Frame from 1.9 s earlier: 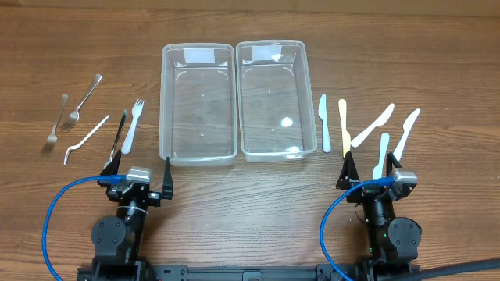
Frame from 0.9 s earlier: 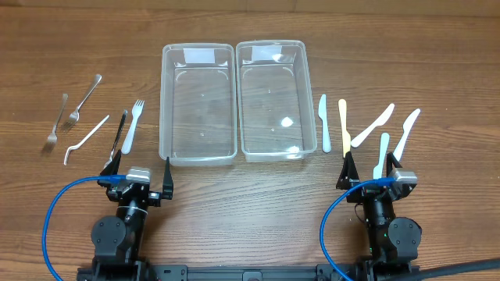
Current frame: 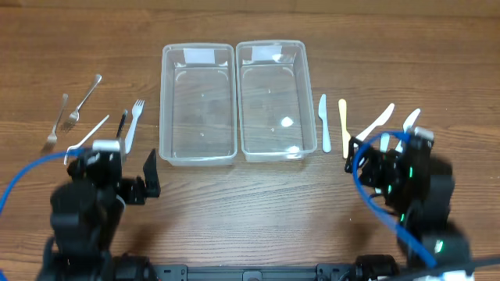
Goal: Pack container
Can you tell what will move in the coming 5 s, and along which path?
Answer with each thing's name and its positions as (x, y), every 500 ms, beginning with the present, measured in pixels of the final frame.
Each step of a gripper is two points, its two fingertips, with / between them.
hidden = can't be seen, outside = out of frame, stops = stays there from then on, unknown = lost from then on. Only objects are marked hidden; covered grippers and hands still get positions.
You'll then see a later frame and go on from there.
yellow plastic knife: (345, 129) (345, 129) (345, 129) (345, 129) (345, 129) (346, 129) (352, 113) (288, 113) (266, 126) stops
robot's right gripper: (352, 143)/(388, 153) (346, 100)/(385, 112) (338, 104)/(372, 108) (338, 105)/(370, 106) (333, 111)/(356, 110) (343, 111)/(348, 110) (347, 102)/(352, 102) (267, 74)/(273, 73) (260, 103)/(276, 101) (371, 77)/(392, 84) (329, 134)/(352, 138)

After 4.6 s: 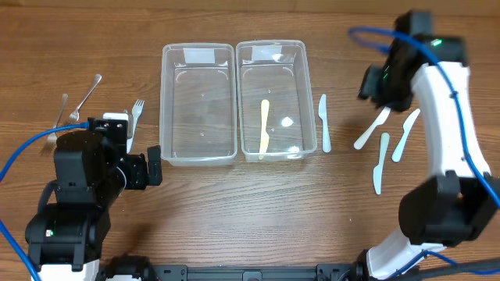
pale blue plastic knife: (324, 123) (324, 123) (324, 123) (326, 123) (328, 123) (268, 66) (254, 118) stops
robot's right gripper: (359, 101)/(378, 107) (323, 133)/(347, 136) (317, 143)/(343, 144) (325, 143)/(334, 144) (327, 141)/(332, 142) (273, 99)/(279, 98) (261, 121)/(281, 117) (378, 63)/(407, 89) (350, 127)/(373, 149) (349, 127)/(373, 147) (356, 133)/(371, 144)

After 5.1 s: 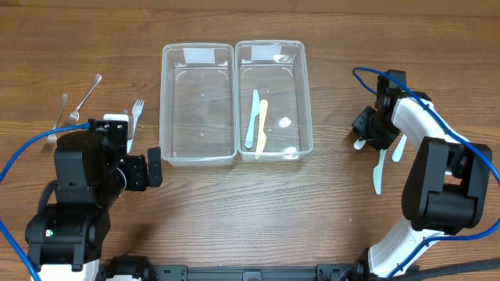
white plastic knife: (373, 125) (337, 87) (302, 48) (265, 108) (257, 119) stops
mint plastic knife: (380, 163) (380, 163) (380, 163) (380, 163) (380, 163) (380, 163) (380, 163) (380, 163) (380, 163) (375, 156) (354, 128)
robot's right gripper: (360, 135)/(369, 142) (363, 137)/(367, 140) (296, 81)/(302, 82) (260, 126)/(276, 123) (386, 73)/(418, 85) (373, 133)/(404, 147) (362, 135)/(392, 146) (366, 137)/(397, 146) (373, 138)/(388, 142) (378, 139)/(384, 141) (353, 70)/(360, 71)

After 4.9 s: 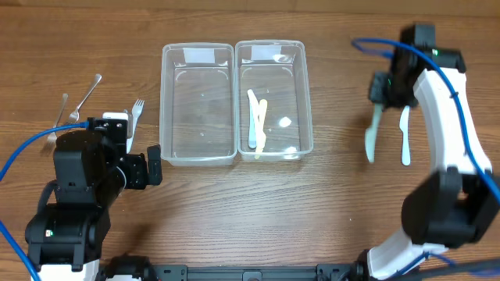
mint plastic knife: (374, 129) (272, 126) stops
pale blue plastic knife: (405, 135) (405, 135) (405, 135) (405, 135) (405, 135) (405, 135) (406, 135) (409, 136) (400, 88) (333, 71) (267, 91)
robot's right gripper: (376, 98)/(383, 99) (263, 94)/(269, 92) (265, 85)/(288, 82) (427, 81)/(466, 105) (406, 138)/(440, 154) (399, 149)/(433, 160) (391, 156)/(421, 164) (402, 160)/(410, 163) (401, 148)/(406, 150) (291, 73)/(298, 72) (270, 122)/(282, 121)

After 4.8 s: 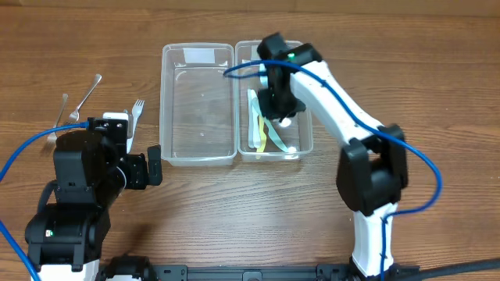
pale blue plastic knife: (266, 87) (270, 99) stops
pale blue plastic fork: (133, 126) (133, 126) (133, 126) (133, 126) (133, 126) (133, 126) (135, 127) (129, 113) (167, 101) (195, 108) (194, 116)
robot's left gripper: (111, 147)/(158, 149) (106, 150)/(154, 151) (86, 105)/(139, 105) (86, 80)/(130, 83) (116, 103)/(150, 108) (128, 108)/(160, 113) (137, 111)/(152, 113) (136, 113)/(144, 114) (160, 62)/(169, 62) (200, 91)/(209, 91) (131, 75)/(179, 80)
robot's right gripper: (273, 118)/(278, 117) (259, 78)/(299, 73) (412, 49)/(459, 74) (365, 150)/(404, 168) stops

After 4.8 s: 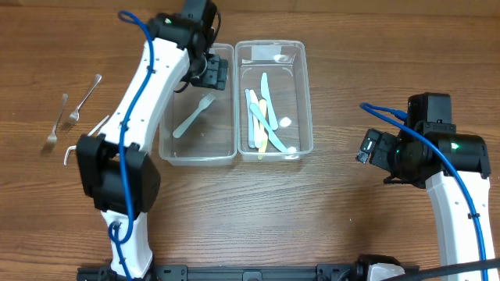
pale blue plastic fork: (194, 116) (194, 116) (194, 116) (194, 116) (194, 116) (194, 116) (194, 116) (194, 116) (184, 115) (178, 115) (178, 115)
dark metal fork: hidden hidden hidden (112, 147) (112, 147) (112, 146) (112, 94) (199, 104) (201, 112) (202, 117) (202, 117)
robot's left gripper: (182, 79)/(218, 82) (77, 96)/(129, 93) (72, 142)/(116, 138) (91, 143)/(127, 143) (98, 149)/(131, 149) (115, 151)/(115, 151) (115, 91)/(115, 91) (199, 92)/(200, 92) (157, 79)/(197, 92) (61, 108)/(106, 105) (74, 118)/(112, 125)

